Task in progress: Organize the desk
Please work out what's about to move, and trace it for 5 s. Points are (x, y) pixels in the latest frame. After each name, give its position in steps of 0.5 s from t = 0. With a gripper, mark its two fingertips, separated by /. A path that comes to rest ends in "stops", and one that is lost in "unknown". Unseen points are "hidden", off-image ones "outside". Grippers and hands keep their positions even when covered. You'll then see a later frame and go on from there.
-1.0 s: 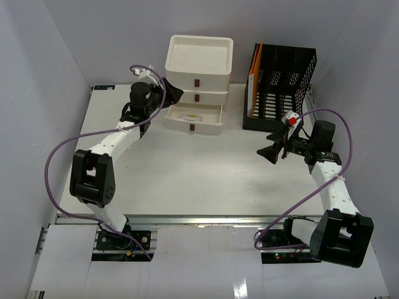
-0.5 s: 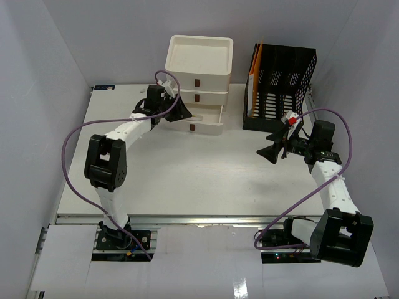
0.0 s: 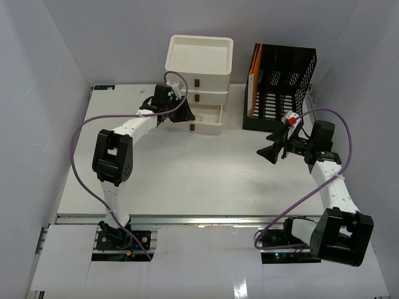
cream bottom drawer: (195, 117) (195, 117) (195, 117) (195, 117) (195, 115) (197, 112) (198, 108) (198, 103) (198, 100) stops
clear tape roll with yellow core: (193, 117) (195, 117) (197, 117) (197, 117) (198, 115) (199, 112) (199, 109) hidden hidden hidden hidden
robot's left gripper: (189, 119)/(195, 118) (189, 118)/(195, 117) (189, 116)/(196, 115) (180, 123)/(188, 122) (188, 136)/(195, 136) (195, 129)/(204, 129) (197, 121)/(207, 121) (194, 116)/(205, 115) (195, 111)/(206, 112) (194, 110)/(205, 111) (192, 118)/(205, 120)

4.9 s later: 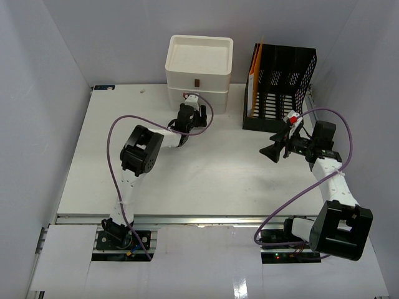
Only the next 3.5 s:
robot's left gripper: (193, 114)/(206, 115) (191, 108)/(205, 111) (193, 97)/(207, 99) (191, 106)/(205, 108) (188, 104)/(204, 111) (164, 144)/(179, 157) (157, 156)/(173, 169) (156, 156)/(172, 169)
robot's right gripper: (260, 150)/(269, 138) (262, 149)/(272, 138) (262, 150)/(272, 139) (262, 150)/(272, 139) (265, 152)/(277, 140) (268, 161)/(282, 148) (271, 159)/(288, 151) (277, 156)/(297, 152)

